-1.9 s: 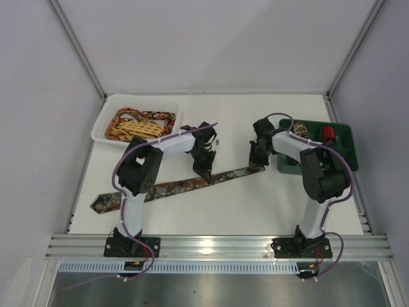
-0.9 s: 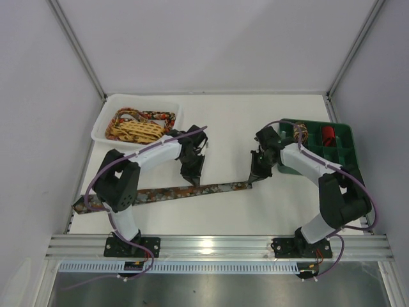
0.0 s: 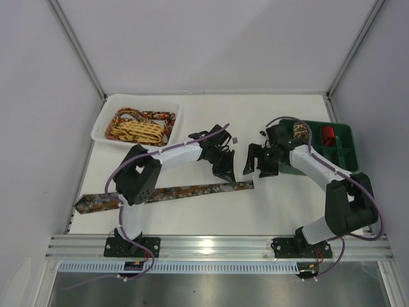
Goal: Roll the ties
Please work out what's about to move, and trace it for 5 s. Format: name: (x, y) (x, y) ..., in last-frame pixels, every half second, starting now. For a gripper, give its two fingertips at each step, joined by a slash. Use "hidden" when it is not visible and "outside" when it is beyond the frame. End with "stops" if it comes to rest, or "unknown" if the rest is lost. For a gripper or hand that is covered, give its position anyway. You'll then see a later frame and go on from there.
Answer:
robot's left gripper: (235, 183)/(235, 183) (240, 183)/(240, 183) (236, 185)/(236, 185) (232, 188)/(232, 188) (231, 187)/(231, 187) (231, 188)/(231, 188) (231, 188)/(231, 188) (234, 191)/(234, 191) (235, 191)/(235, 191) (232, 189)/(233, 189) (221, 185)/(221, 185)
robot's right gripper: (244, 173)/(259, 176) (252, 176)/(267, 179) (250, 178)/(260, 181) (251, 184)/(259, 186) (249, 184)/(253, 184) (247, 181)/(253, 182) (249, 184)/(249, 184) (252, 187)/(252, 187) (247, 187)/(247, 187) (239, 186)/(239, 186) (238, 185)/(238, 185)

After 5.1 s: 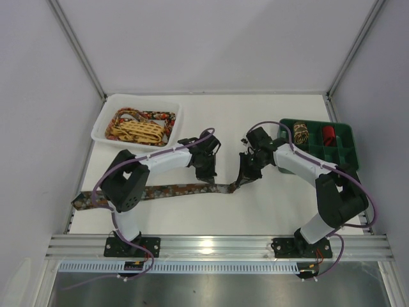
brown floral tie: (149, 193) (147, 193) (147, 193) (146, 193) (144, 194) (144, 194) (144, 194) (144, 194) (144, 194) (147, 192) (161, 191)
robot's left gripper: (214, 183)/(214, 183) (208, 188)/(208, 188) (209, 188)/(209, 188) (208, 188)/(208, 188) (209, 186)/(209, 186) (211, 189)/(211, 189) (211, 191)/(211, 191) (209, 192)/(209, 192) (209, 192)/(209, 192) (212, 192)/(212, 192) (228, 197)/(228, 197)
robot's right gripper: (238, 184)/(238, 184) (227, 185)/(227, 185) (220, 187)/(221, 187) (213, 188)/(218, 190) (212, 189)/(213, 189) (213, 190)/(213, 190) (220, 184)/(226, 186) (223, 189)/(234, 192) (218, 190)/(225, 192) (222, 192)/(222, 192) (234, 197)/(234, 197)

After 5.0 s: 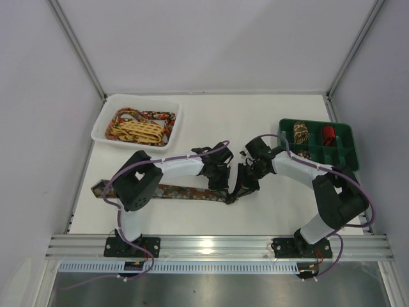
brown floral tie: (161, 191) (157, 190) (156, 190) (154, 189) (153, 188) (151, 188) (150, 187) stops
robot's left gripper: (228, 197)/(228, 197) (219, 191)/(219, 191) (223, 192)/(223, 192) (221, 195)/(221, 195) (207, 191)/(207, 191) (198, 189)/(198, 189) (199, 189)/(199, 189) (197, 189)/(197, 189) (197, 187)/(197, 187) (198, 183)/(198, 183) (204, 181)/(204, 181)
robot's right gripper: (234, 197)/(234, 197) (232, 196)/(233, 196) (233, 195)/(234, 195) (223, 190)/(224, 190) (217, 190)/(219, 190) (211, 185)/(214, 186) (205, 184)/(210, 185) (202, 189)/(208, 190) (201, 187)/(207, 189) (204, 189)/(206, 190) (206, 190)/(206, 190)

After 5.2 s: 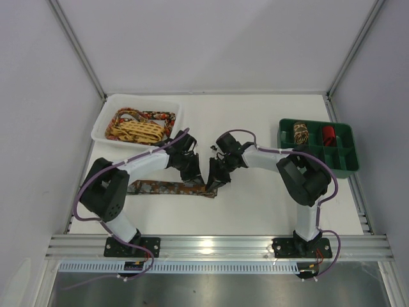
robot's right gripper: (207, 190)/(207, 190) (204, 172)/(218, 170) (217, 188)/(225, 171) (210, 198)/(213, 178) (207, 199)/(210, 179) (209, 198)/(211, 180) (210, 192)/(211, 184) (210, 194)/(213, 179) (213, 193)/(218, 175) (217, 168)/(234, 166) (211, 186)/(222, 190)

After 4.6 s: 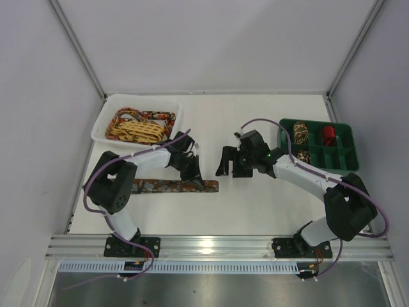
brown floral tie: (148, 186) (148, 186) (148, 186) (149, 186) (151, 187) (156, 189) (155, 191) (151, 192) (147, 194) stops
robot's left gripper: (204, 186)/(204, 186) (203, 187)/(203, 187) (203, 187)/(203, 187) (203, 186)/(203, 186) (204, 186)/(204, 186) (214, 191)/(214, 191) (212, 195)/(212, 195) (202, 195)/(202, 195) (190, 195)/(190, 195) (189, 198)/(189, 198) (187, 198)/(187, 198)
robot's right gripper: (216, 174)/(232, 176) (210, 186)/(221, 190) (206, 183)/(215, 186) (208, 186)/(216, 189) (214, 190)/(218, 191) (221, 195)/(224, 195) (211, 193)/(216, 193) (204, 198)/(209, 198) (200, 199)/(206, 198) (192, 201)/(200, 200) (186, 203)/(196, 204)

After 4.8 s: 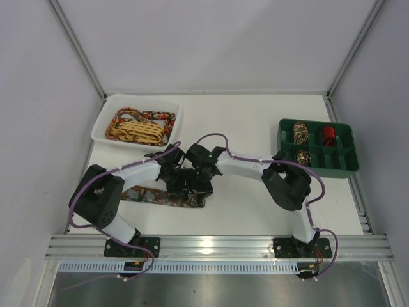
brown floral tie: (145, 195) (144, 193) (143, 192) (144, 192) (146, 192) (146, 192) (148, 192) (149, 191) (149, 191) (149, 191) (153, 191)
robot's left gripper: (187, 198)/(187, 198) (185, 195)/(185, 195) (187, 192)/(187, 192) (187, 190)/(187, 190) (190, 191)/(190, 191) (192, 193)/(192, 193) (188, 202)/(188, 202) (189, 198)/(189, 198) (196, 191)/(196, 191) (196, 191)/(196, 191) (197, 195)/(197, 195)
robot's right gripper: (188, 201)/(198, 201) (185, 204)/(193, 205) (188, 202)/(193, 203) (188, 201)/(193, 202) (192, 201)/(196, 202) (195, 201)/(196, 201) (196, 200)/(204, 201) (202, 192)/(210, 194) (208, 191)/(220, 196) (201, 194)/(210, 197) (205, 196)/(208, 197)

